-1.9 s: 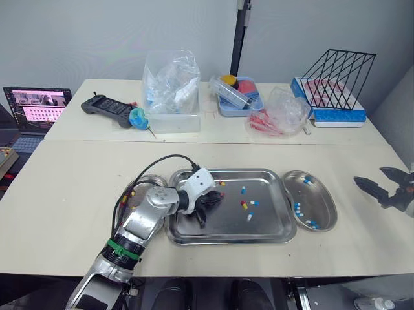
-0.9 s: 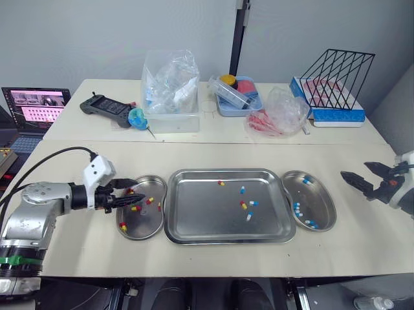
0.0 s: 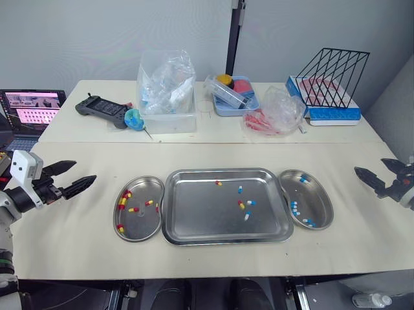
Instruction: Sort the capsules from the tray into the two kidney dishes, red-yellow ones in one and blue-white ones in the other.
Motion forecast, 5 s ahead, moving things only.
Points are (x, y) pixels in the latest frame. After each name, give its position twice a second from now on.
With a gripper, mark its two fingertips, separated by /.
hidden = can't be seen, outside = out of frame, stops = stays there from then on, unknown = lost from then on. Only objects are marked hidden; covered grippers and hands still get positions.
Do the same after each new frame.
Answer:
left gripper: (77, 162)/(97, 176) (77, 158)/(97, 171) (77, 153)/(97, 167) (118, 147)/(133, 164) (191, 156)/(196, 177) (224, 175)/(225, 191) (227, 176)/(228, 191) (226, 180)/(227, 192) (224, 183)/(225, 189) (201, 184)/(203, 190) (171, 185)/(175, 193)
right gripper: (380, 159)/(354, 167) (379, 158)/(353, 167) (378, 158)/(352, 166) (379, 158)/(352, 166) (381, 162)/(353, 169) (380, 167)/(352, 174) (381, 168)/(353, 174) (380, 169)/(352, 175) (377, 170)/(349, 177) (375, 167)/(348, 174) (373, 162)/(347, 169)

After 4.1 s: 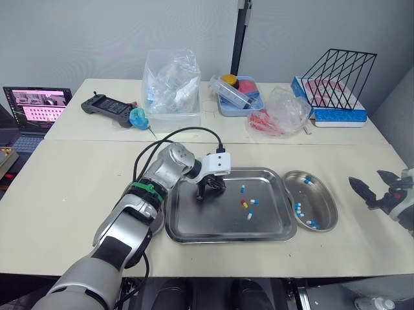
red-yellow capsule: hidden hidden hidden (140, 201) (132, 201) (124, 201) (124, 201) hidden hidden hidden hidden
blue-white capsule: (250, 215) (249, 215) (249, 215) (248, 214) (247, 214) (246, 214) (246, 214) (246, 214) (247, 214) (247, 214) (255, 206)
left gripper: (224, 183)/(225, 188) (195, 184)/(197, 190) (166, 185)/(169, 193) (137, 185)/(143, 194) (110, 180)/(122, 190) (83, 174)/(102, 187) (105, 168)/(117, 185) (126, 168)/(134, 191) (130, 172)/(138, 197) stops
right gripper: (376, 170)/(349, 177) (374, 166)/(348, 173) (372, 161)/(346, 169) (371, 157)/(346, 165) (375, 156)/(349, 164) (378, 155)/(353, 163) (331, 164)/(310, 179) (270, 187)/(259, 211) (249, 200)/(244, 224) (246, 205)/(245, 223) (252, 200)/(253, 212)

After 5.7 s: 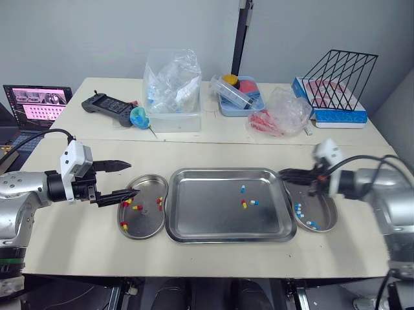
red-yellow capsule: (244, 204) (241, 204) (242, 204) (242, 204) (243, 204) (243, 203) (243, 203) (244, 204) (244, 204) (236, 204) (218, 208)
blue-white capsule: (279, 176) (300, 183) (291, 186) (285, 182) stops
left gripper: (131, 165)/(140, 191) (132, 165)/(141, 190) (131, 165)/(140, 190) (136, 167)/(144, 193) (153, 170)/(159, 197) (188, 179)/(195, 205) (235, 193)/(244, 216) (242, 195)/(250, 215) (242, 198)/(248, 210) (234, 190)/(236, 195) (213, 177)/(213, 191)
right gripper: (279, 172)/(279, 178) (311, 171)/(302, 180) (342, 160)/(320, 173) (368, 156)/(343, 166) (366, 157)/(342, 167) (368, 163)/(344, 174) (373, 174)/(348, 185) (375, 174)/(351, 185) (376, 174)/(351, 184) (374, 174)/(349, 184) (363, 172)/(340, 182)

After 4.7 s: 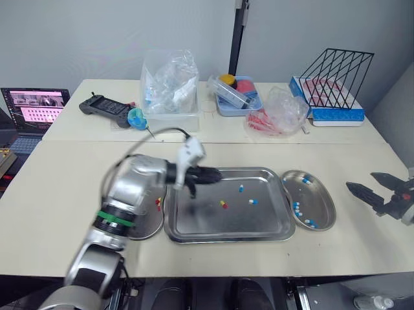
red-yellow capsule: (224, 204) (215, 209) (211, 212) (211, 211) (210, 204) (172, 179) (146, 196) (140, 207) stops
left gripper: (221, 173)/(221, 178) (210, 178)/(209, 197) (212, 190)/(208, 215) (218, 199)/(212, 219) (214, 198)/(210, 207) (173, 176)/(172, 181) (146, 180)/(149, 193) (109, 166)/(122, 186) (77, 169)/(97, 183) (78, 170)/(98, 186) (88, 170)/(105, 188)
right gripper: (370, 173)/(346, 183) (360, 172)/(337, 182) (362, 174)/(339, 184) (370, 178)/(345, 187) (370, 178)/(344, 187) (366, 170)/(341, 180) (358, 163)/(336, 174) (371, 157)/(348, 166) (374, 160)/(351, 169) (364, 162)/(343, 173) (300, 173)/(288, 193)

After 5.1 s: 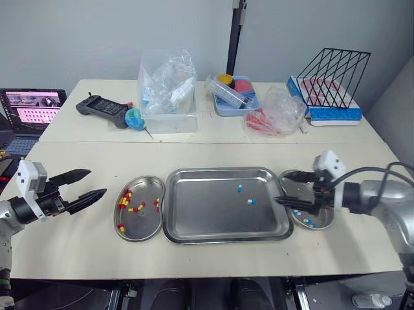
blue-white capsule: (252, 201) (252, 201) (252, 201) (253, 196) (309, 177) (303, 181) (296, 191) (290, 197) stops
left gripper: (91, 170)/(107, 189) (108, 170)/(122, 192) (109, 174)/(124, 196) (113, 174)/(127, 197) (116, 171)/(131, 193) (117, 169)/(130, 192) (107, 166)/(124, 185) (104, 166)/(122, 184) (103, 165)/(120, 182) (106, 162)/(124, 179) (106, 163)/(124, 178)
right gripper: (283, 176)/(274, 198) (260, 190)/(248, 212) (254, 197)/(250, 207) (254, 194)/(253, 198) (309, 176)/(308, 180) (326, 170)/(309, 184) (379, 159)/(353, 166) (395, 160)/(365, 163) (338, 150)/(316, 161) (244, 184)/(228, 201) (243, 185)/(233, 191)

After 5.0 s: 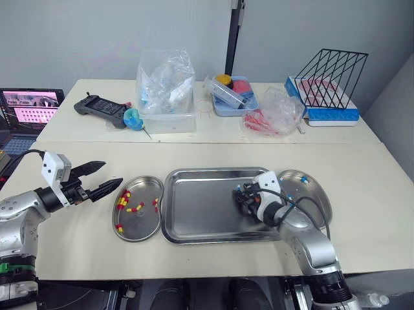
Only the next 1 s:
blue-white capsule: (239, 189) (239, 184) (310, 169)
right gripper: (243, 185)/(233, 191) (241, 183)/(237, 186) (312, 166)/(308, 169)

